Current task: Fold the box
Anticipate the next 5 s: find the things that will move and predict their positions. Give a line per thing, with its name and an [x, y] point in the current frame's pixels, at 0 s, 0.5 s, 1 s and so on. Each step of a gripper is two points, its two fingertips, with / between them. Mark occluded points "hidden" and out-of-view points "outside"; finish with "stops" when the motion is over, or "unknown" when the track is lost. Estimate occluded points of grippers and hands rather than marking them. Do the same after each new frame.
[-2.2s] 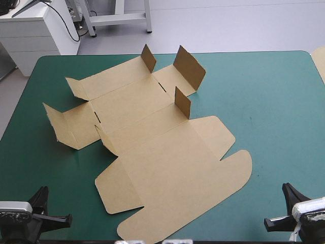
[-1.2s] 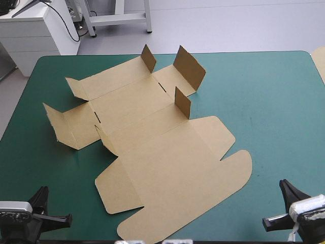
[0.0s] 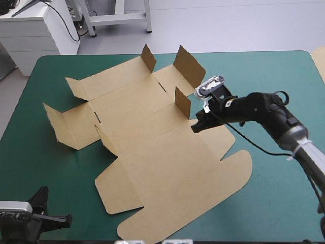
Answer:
brown cardboard box: [153, 146] [153, 146] [154, 146] [160, 146] [174, 151] [173, 158] stops
left gripper: [43, 187]/[47, 187] [43, 187]/[47, 187] [43, 187]/[47, 187] [43, 187]/[47, 187] [43, 187]/[47, 187] [43, 187]/[47, 187] [38, 187]/[43, 187] [31, 186]/[36, 186] [33, 175]/[38, 180] [40, 158]/[46, 171] [52, 155]/[55, 170]
right gripper: [202, 104]/[213, 97] [181, 99]/[192, 91] [180, 104]/[187, 99] [182, 103]/[185, 101] [179, 108]/[179, 105] [174, 115]/[175, 107] [183, 113]/[186, 102] [201, 108]/[207, 96] [218, 115]/[226, 104] [234, 129]/[244, 119] [244, 144]/[255, 136]

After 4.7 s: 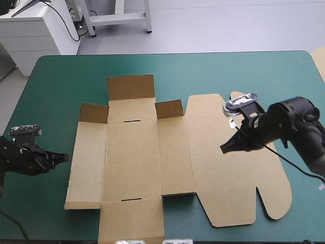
brown cardboard box: [173, 160] [173, 160] [173, 160] [173, 160] [175, 160] [177, 160] [177, 158] [177, 155] [165, 147] [176, 154] [178, 156]
left gripper: [43, 151]/[49, 168] [57, 157]/[59, 171] [72, 162]/[69, 174] [87, 168]/[79, 176] [103, 166]/[96, 172] [102, 169]/[98, 172] [103, 150]/[101, 151] [110, 115]/[107, 114] [126, 94]/[123, 92] [152, 89]/[150, 86] [160, 92]/[159, 88]
right gripper: [240, 134]/[251, 125] [247, 150]/[258, 142] [253, 166]/[264, 160] [259, 182]/[271, 177] [259, 182]/[271, 177] [259, 182]/[271, 177] [259, 182]/[271, 177] [259, 182]/[271, 177] [259, 182]/[271, 177] [259, 182]/[271, 177] [261, 176]/[271, 172]

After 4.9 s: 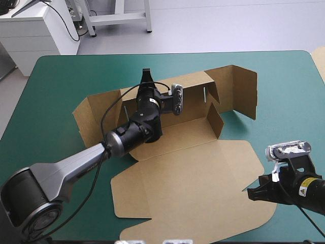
brown cardboard box: [179, 155] [177, 162] [176, 162] [175, 162] [173, 161] [169, 160] [167, 159] stops
left gripper: [159, 90]/[158, 87] [163, 103]/[162, 100] [163, 101]/[163, 98] [164, 100]/[163, 97] [161, 99]/[160, 95] [157, 97]/[156, 93] stops
right gripper: [261, 178]/[271, 174] [260, 162]/[268, 159] [255, 107]/[260, 104] [246, 76]/[249, 73] [239, 82]/[241, 79] [238, 81]/[240, 78] [228, 92]/[229, 89] [221, 108]/[222, 105] [218, 118]/[219, 115] [217, 122]/[218, 119] [206, 123]/[207, 120]

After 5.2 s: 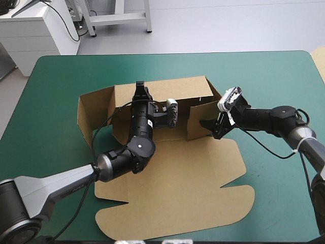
brown cardboard box: [166, 158] [164, 158] [164, 156] [167, 153] [174, 147] [173, 136] [171, 138] [171, 140] [177, 143] [177, 140] [175, 136]
left gripper: [155, 96]/[154, 92] [154, 95]/[154, 92] [153, 95]/[153, 91] [153, 97]/[152, 91] [149, 105]/[148, 87] [154, 115]/[154, 94] [134, 129]/[120, 125] [76, 95]/[77, 85] [53, 120]/[55, 112] [53, 127]/[54, 119] [57, 129]/[59, 121]
right gripper: [200, 124]/[200, 121] [200, 120]/[203, 117] [196, 114]/[206, 111] [196, 107]/[207, 103] [197, 100]/[205, 97] [196, 92]/[203, 90] [195, 93]/[201, 91] [194, 94]/[201, 92] [201, 92]/[205, 90] [211, 85]/[215, 84] [221, 77]/[225, 76]

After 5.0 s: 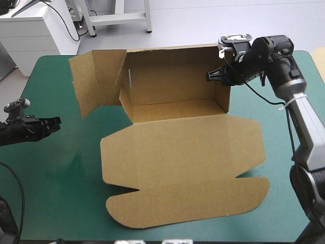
brown cardboard box: [175, 136] [171, 160] [179, 179] [186, 170] [185, 167] [185, 168] [185, 168] [183, 168] [187, 159] [191, 147] [197, 147]
left gripper: [57, 129]/[59, 121] [59, 128]/[61, 121] [61, 126]/[62, 119] [61, 126]/[62, 119] [61, 126]/[62, 119] [61, 126]/[62, 119] [61, 126]/[62, 119] [61, 126]/[62, 119] [64, 126]/[65, 120] [72, 125]/[73, 120] [95, 123]/[95, 117]
right gripper: [221, 77]/[225, 76] [222, 108]/[226, 107] [226, 132]/[231, 131] [225, 123]/[229, 122] [218, 119]/[225, 118] [213, 120]/[227, 120] [208, 121]/[230, 122] [219, 121]/[224, 120] [227, 107]/[231, 106] [245, 93]/[249, 92] [246, 93]/[250, 92]

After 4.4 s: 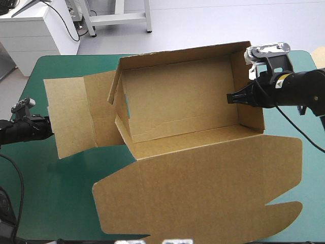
brown cardboard box: [189, 147] [196, 147] [202, 146] [207, 146] [206, 145] [205, 144] [203, 144] [200, 143] [199, 140] [199, 136] [180, 144]
left gripper: [68, 126]/[68, 120] [90, 123]/[90, 118] [113, 120]/[113, 115] [131, 116]/[131, 112] [135, 110]/[135, 106] [139, 103]/[139, 100] [143, 101]/[138, 101] [146, 100]/[138, 102] [148, 95]/[136, 100] [141, 92]/[134, 95] [130, 99]/[126, 99]
right gripper: [245, 94]/[249, 93] [245, 93]/[250, 92] [246, 92]/[251, 91] [247, 91]/[251, 90] [247, 91]/[251, 90] [247, 91]/[251, 90] [239, 89]/[244, 88] [231, 86]/[236, 85] [228, 83]/[232, 82] [229, 81]/[234, 80] [220, 94]/[225, 93]

